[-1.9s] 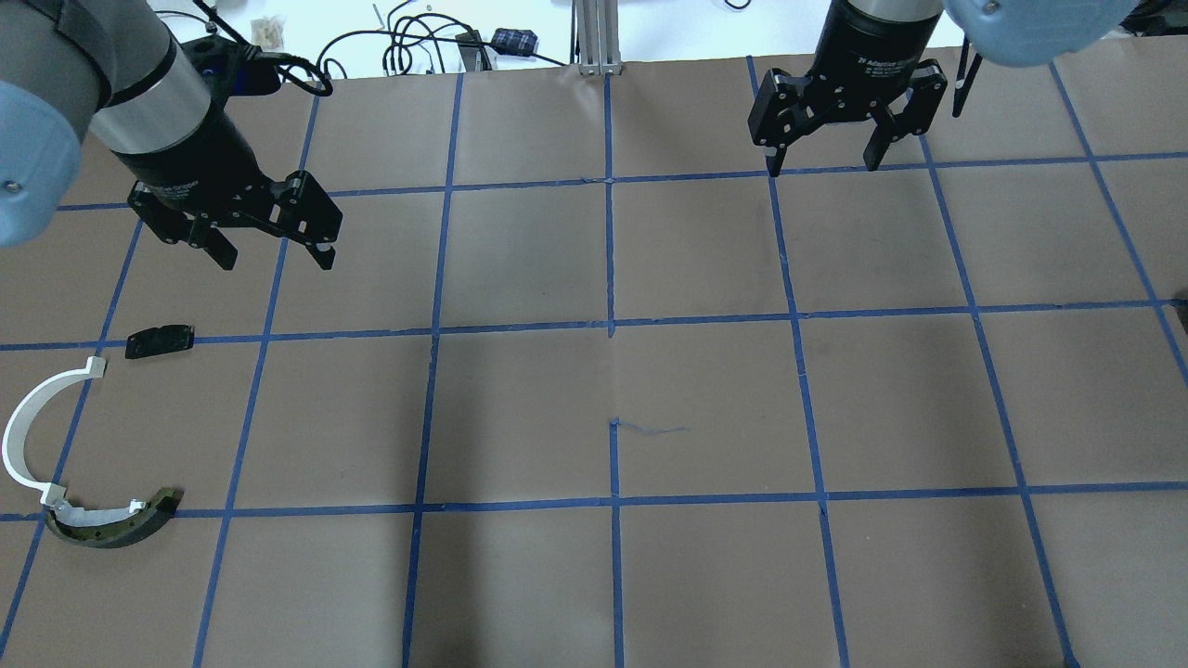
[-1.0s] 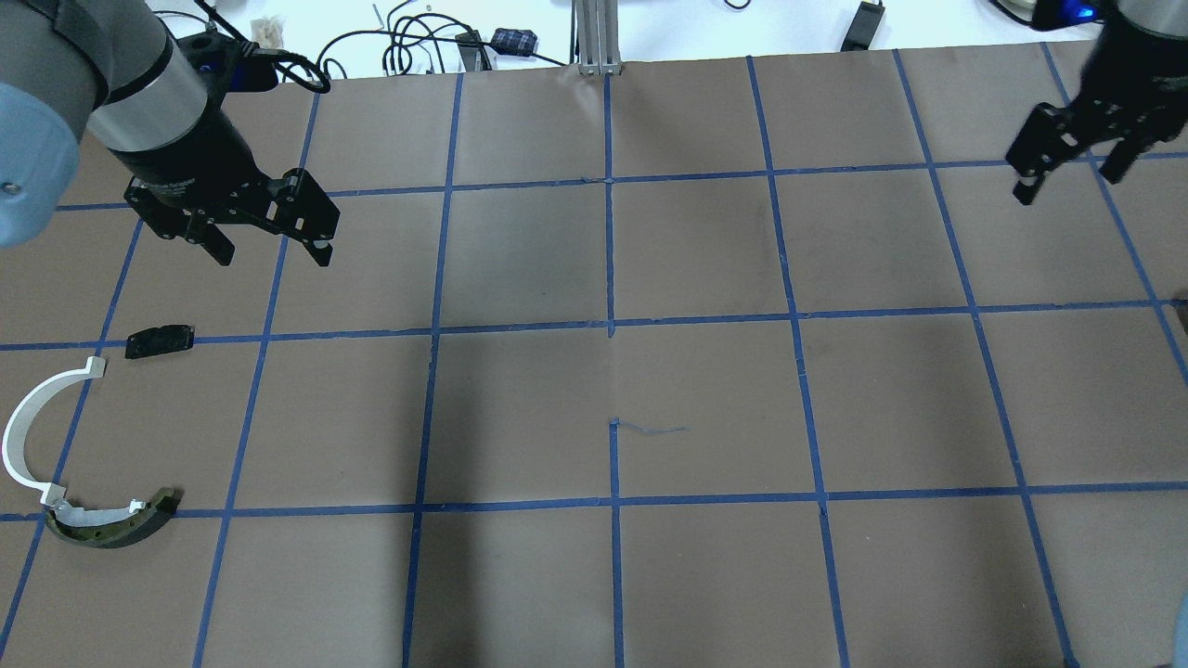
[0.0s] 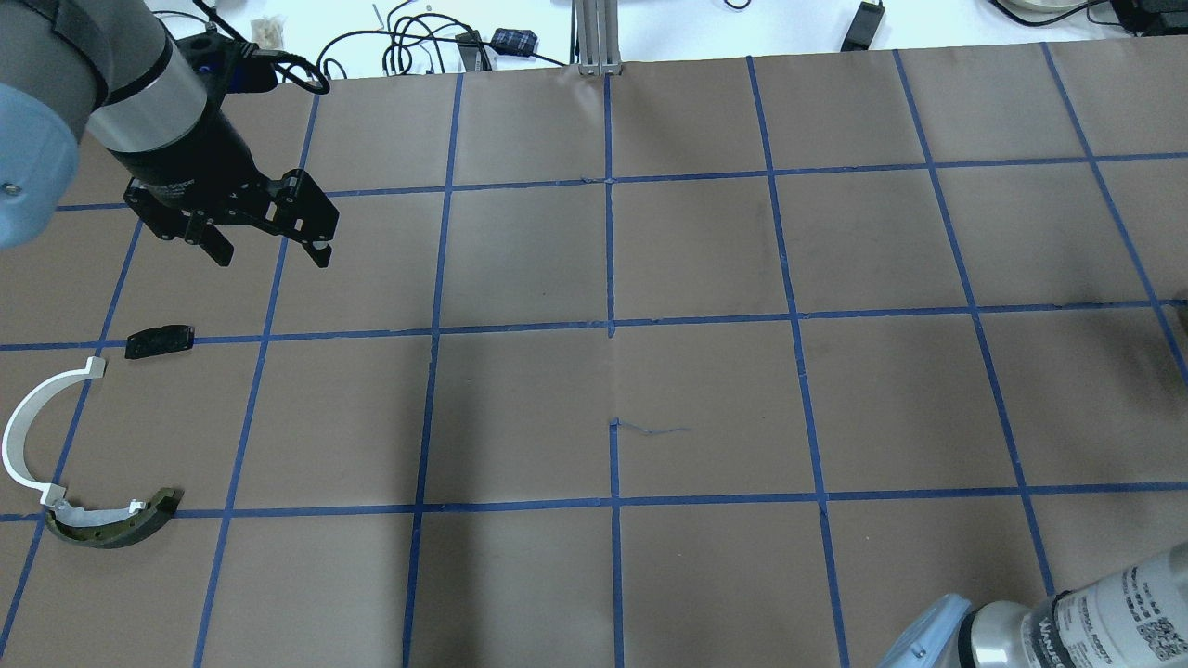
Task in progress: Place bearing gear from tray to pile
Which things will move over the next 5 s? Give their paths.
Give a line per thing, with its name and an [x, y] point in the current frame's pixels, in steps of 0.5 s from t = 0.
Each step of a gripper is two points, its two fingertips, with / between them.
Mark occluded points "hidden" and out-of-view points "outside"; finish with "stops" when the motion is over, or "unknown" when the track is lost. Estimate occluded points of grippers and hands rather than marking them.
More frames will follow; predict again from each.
robot's left gripper: [235, 259]/[324, 259] [235, 259]/[325, 260] [235, 259]/[325, 260] [235, 260]/[325, 261] [236, 263]/[325, 264] [238, 262]/[327, 263] [239, 261]/[327, 261] [243, 251]/[330, 251] [267, 244]/[350, 242] [387, 257]/[463, 258] [481, 300]/[550, 307]
robot's right gripper: outside outside outside outside outside [954, 265]/[964, 262] [694, 321]/[705, 321] [600, 385]/[611, 386] [611, 313]/[663, 316] [868, 230]/[944, 222] [1154, 273]/outside

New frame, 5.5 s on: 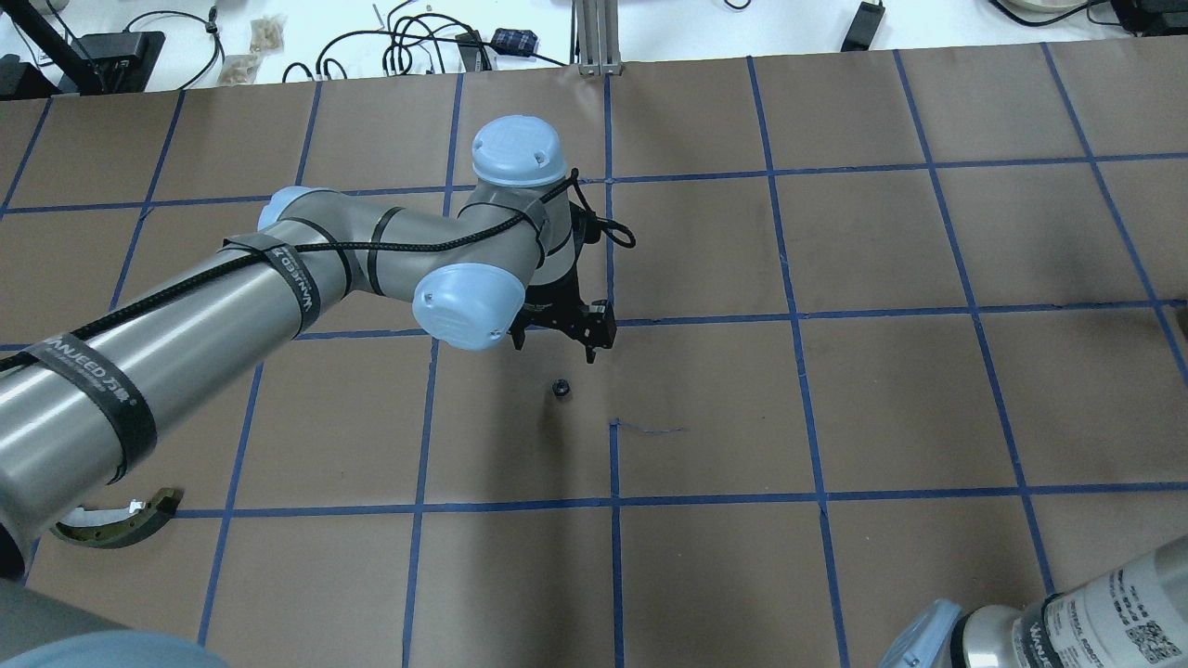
small black bearing gear: [561, 388] [561, 388] [561, 388] [561, 388] [560, 386] [548, 369] [445, 295] [257, 270] [104, 350] [114, 390] [117, 405]
robot's left gripper: [522, 343]/[588, 354] [523, 373]/[587, 386] [528, 383]/[583, 395] [535, 385]/[579, 394] [546, 391]/[568, 395] [540, 371]/[559, 374] [443, 298]/[460, 299] [241, 266]/[259, 266] [103, 353]/[121, 350] [113, 405]/[129, 402] [116, 410]/[131, 407]
robot's right gripper: outside outside outside outside outside outside [1127, 256]/[1146, 253] [800, 286]/[819, 287] [617, 361]/[635, 363] [591, 362]/[633, 363] [705, 238]/[780, 231]

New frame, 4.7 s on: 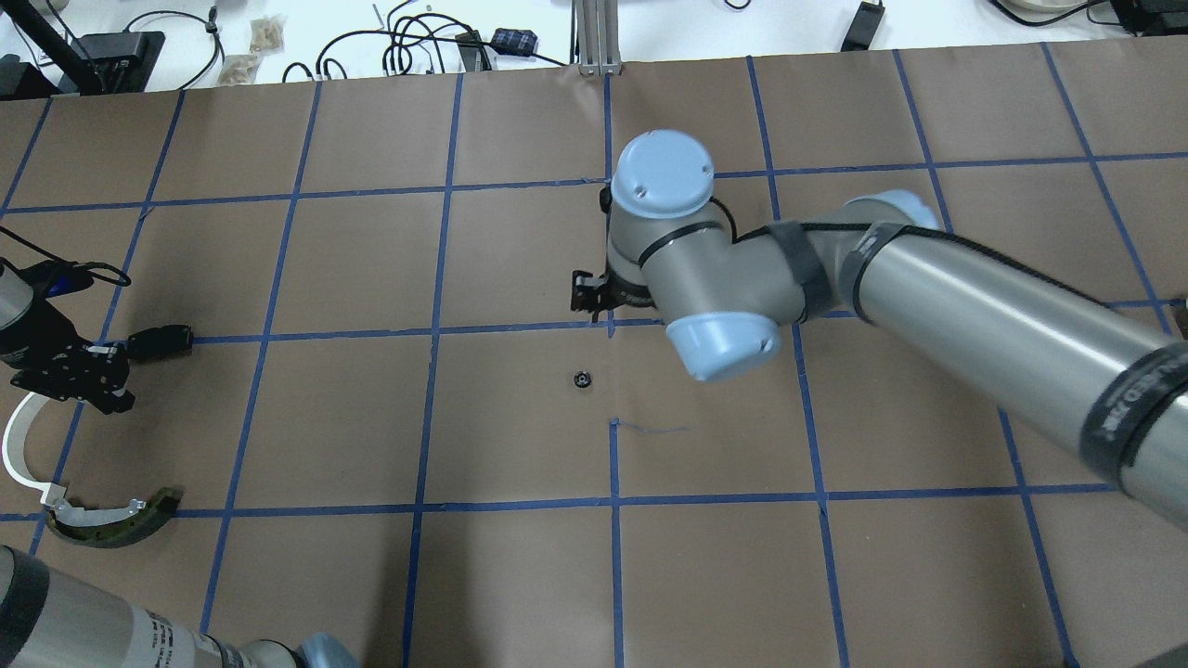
small black bearing gear: [583, 380] [583, 380] [583, 380] [583, 380] [583, 380] [583, 380] [583, 380] [583, 380] [583, 380] [583, 380] [511, 348]
robot's left gripper: [114, 409]/[130, 405] [116, 411]/[133, 407] [93, 402]/[145, 391] [179, 290]/[243, 287] [367, 259]/[431, 262] [501, 310]/[567, 315] [534, 348]/[598, 355] [546, 364]/[608, 374] [557, 373]/[608, 383] [575, 378]/[594, 382] [575, 369]/[591, 372]
robot's right gripper: [609, 326]/[665, 327] [773, 196]/[853, 183] [847, 166]/[949, 152] [851, 203]/[958, 192] [851, 200]/[957, 187] [861, 199]/[967, 186] stops

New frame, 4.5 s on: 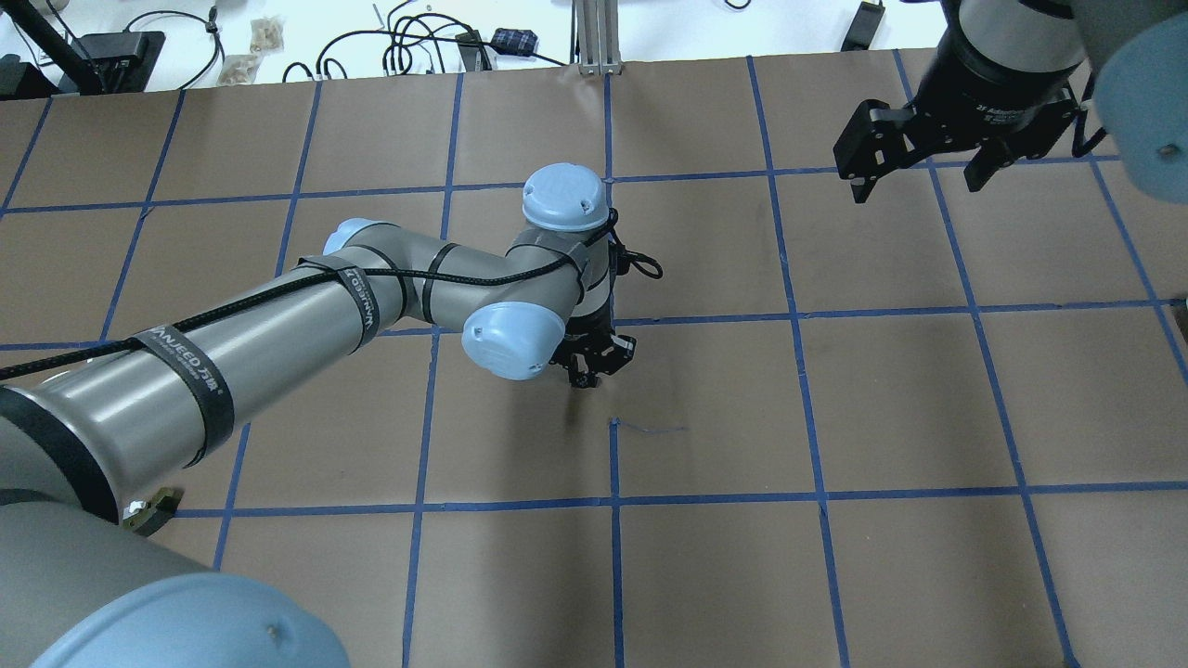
small black bearing gear: [583, 380] [505, 346] [427, 311] [342, 313] [250, 349] [158, 384] [143, 397] [149, 403] stops
robot's left gripper: [575, 378]/[593, 382] [575, 367]/[591, 370] [464, 305]/[481, 306] [285, 312]/[301, 311] [149, 361]/[165, 360] [132, 393]/[148, 392] [137, 403]/[152, 402] [132, 404]/[160, 402] [111, 386]/[171, 383] [139, 272]/[207, 273] [200, 207]/[280, 210]

